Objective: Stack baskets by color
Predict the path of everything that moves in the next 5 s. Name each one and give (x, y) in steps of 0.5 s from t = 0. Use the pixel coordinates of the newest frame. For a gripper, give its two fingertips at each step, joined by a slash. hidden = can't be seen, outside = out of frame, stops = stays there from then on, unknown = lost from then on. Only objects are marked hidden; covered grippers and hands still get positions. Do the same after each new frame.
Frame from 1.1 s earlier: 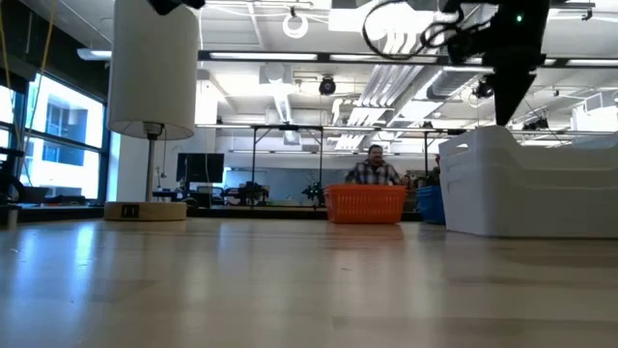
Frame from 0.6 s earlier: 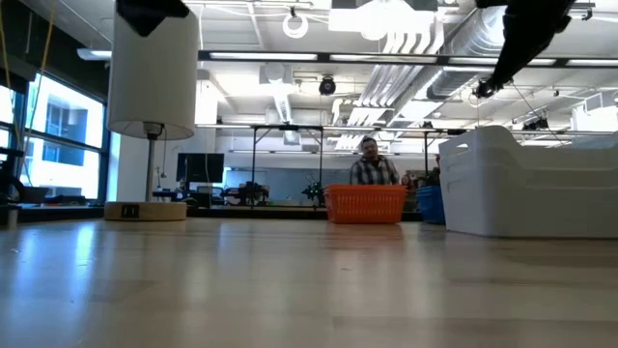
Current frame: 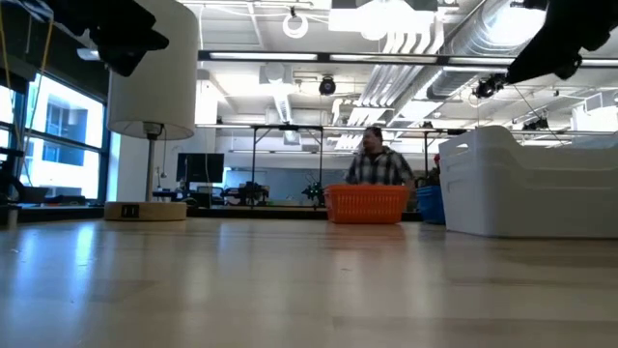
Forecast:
robot's left gripper: (167, 40)/(156, 22) (151, 66)/(139, 50) (137, 90)/(122, 76) stops
robot's right gripper: (508, 73)/(506, 80) (516, 96)/(512, 105) (521, 103)/(515, 112) (546, 66)/(529, 79) (549, 60)/(533, 71) (552, 82)/(535, 91) (544, 81)/(531, 94) stops

